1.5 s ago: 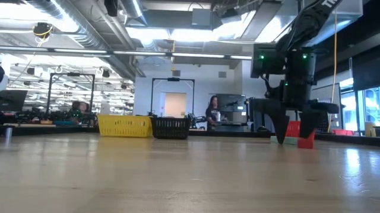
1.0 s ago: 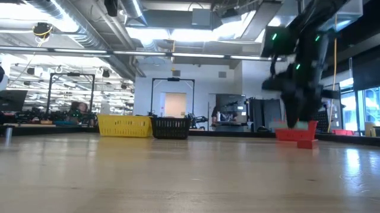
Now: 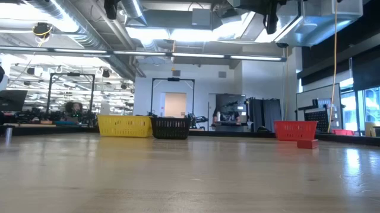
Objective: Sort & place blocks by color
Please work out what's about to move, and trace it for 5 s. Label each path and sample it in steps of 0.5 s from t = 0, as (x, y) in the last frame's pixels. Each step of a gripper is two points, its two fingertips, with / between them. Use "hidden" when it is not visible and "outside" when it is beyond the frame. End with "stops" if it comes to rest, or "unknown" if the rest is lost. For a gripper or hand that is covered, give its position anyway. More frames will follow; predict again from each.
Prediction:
green block: (235, 2) (270, 47) (305, 92) hidden hidden hidden hidden hidden hidden hidden hidden
robot's right gripper: outside/(231, 4) (258, 39)/(263, 45) (296, 97)/(304, 98) (296, 130)/(304, 130) (287, 128)/(301, 130) (268, 76)/(282, 88) outside/(259, 16) outside/(252, 3) outside/(248, 3) outside/(248, 2) outside

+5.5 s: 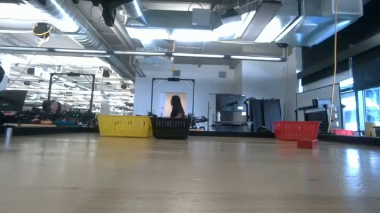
green block: hidden hidden hidden hidden hidden hidden (309, 27) hidden hidden (215, 12) (234, 35)
robot's right gripper: outside outside outside outside outside outside (253, 27)/(253, 40) outside outside outside (228, 34)/(232, 37)

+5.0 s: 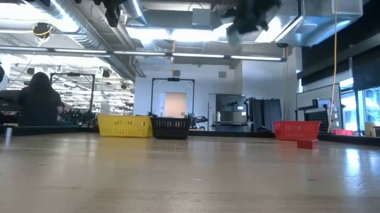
green block: (234, 35) (292, 108) (299, 118) hidden hidden hidden hidden hidden hidden hidden hidden
robot's left gripper: outside outside outside outside outside outside outside outside outside (145, 4)/outside (141, 7)/outside
robot's right gripper: (228, 34)/(232, 37) (283, 105)/(290, 105) (291, 120)/(299, 120) (281, 122)/(296, 125) (264, 79)/(275, 86) outside/(237, 11) outside/(237, 5) outside stops

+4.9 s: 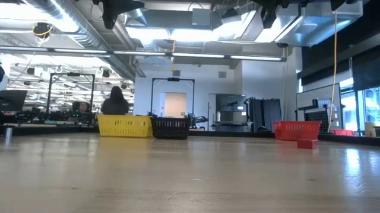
robot's left gripper: (144, 4)/outside (55, 30)/(60, 13) outside outside outside outside outside outside outside (137, 46)/(140, 38) outside
robot's right gripper: outside outside (242, 4)/(242, 4) (243, 6)/(243, 6) (244, 11)/(244, 11) (244, 11)/(244, 11) (244, 11)/(244, 11) (244, 11)/(244, 11) (244, 11)/(244, 11) (244, 11)/(244, 11) (242, 4)/(242, 4)

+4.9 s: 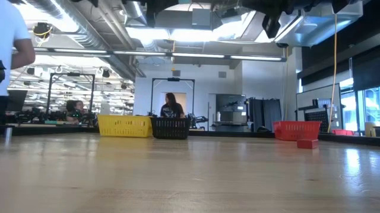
green block: hidden hidden hidden hidden hidden hidden (208, 16) (208, 17) (208, 18) (205, 19) (217, 32)
robot's left gripper: outside outside outside outside outside (197, 13)/(198, 4) (211, 18)/(212, 9) (210, 21)/(212, 11) (210, 21)/(212, 12) (210, 23)/(212, 13) (199, 23)/(201, 16)
robot's right gripper: (242, 4)/(242, 4) (242, 3)/(242, 3) outside outside outside outside/(214, 1) outside/(208, 22) outside/(208, 20) (208, 7)/(208, 15) (208, 13)/(208, 13) (233, 4)/(233, 8)

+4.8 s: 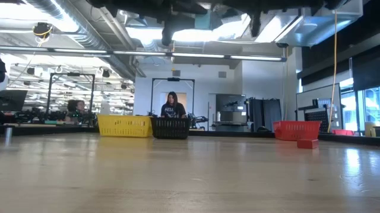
green block: (202, 20) (238, 49) (274, 79) hidden hidden hidden hidden hidden hidden hidden hidden
robot's left gripper: (204, 22)/(206, 13) (219, 37)/(222, 31) (272, 78)/(277, 73) (279, 99)/(287, 95) (276, 79)/(284, 75) (221, 61)/(223, 59) outside outside outside stops
robot's right gripper: (222, 3)/(222, 3) outside outside outside outside outside outside outside outside outside outside

